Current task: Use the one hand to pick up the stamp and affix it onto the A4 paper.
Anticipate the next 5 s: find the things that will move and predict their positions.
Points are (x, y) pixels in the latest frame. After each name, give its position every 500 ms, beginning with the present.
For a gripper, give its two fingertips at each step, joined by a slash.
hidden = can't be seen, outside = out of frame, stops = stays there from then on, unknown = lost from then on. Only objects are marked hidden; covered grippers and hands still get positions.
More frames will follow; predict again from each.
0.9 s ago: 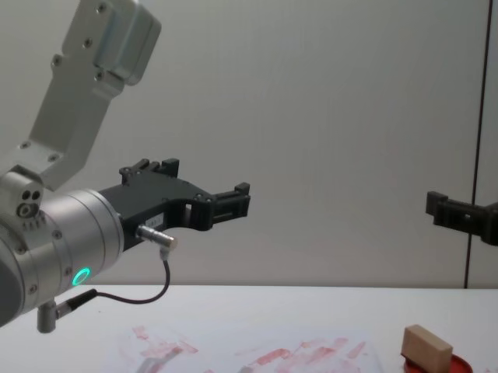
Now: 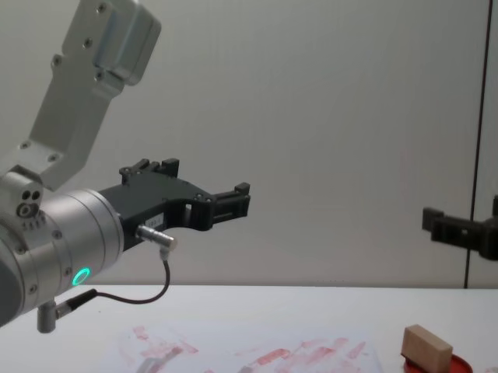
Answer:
wooden block stamp: (426, 350) (426, 350) (426, 350) (426, 350) (420, 345) (400, 331) (372, 334) (346, 352) (334, 361) (331, 363) (353, 328)
right gripper: (427, 219)/(496, 205) (415, 266)/(479, 251) (403, 313)/(460, 297) (391, 361)/(441, 343) (397, 350)/(424, 340) (381, 334)/(399, 328) (354, 337)/(372, 331) (328, 356)/(346, 349) (316, 364)/(334, 357) (313, 366)/(331, 359) (335, 331)/(354, 324)

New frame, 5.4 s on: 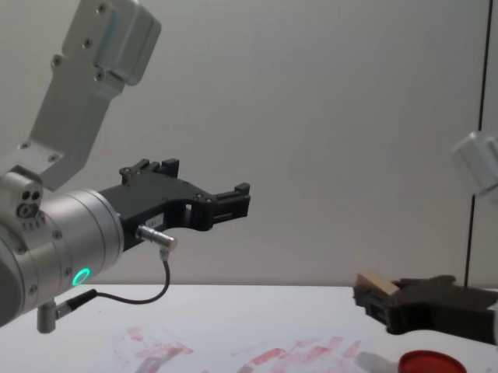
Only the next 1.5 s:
wooden block stamp: (377, 294) (403, 319) (429, 344) (445, 359)
right gripper: (359, 295)/(377, 290) (384, 322)/(403, 316) (410, 348)/(429, 341) (426, 364)/(444, 357)

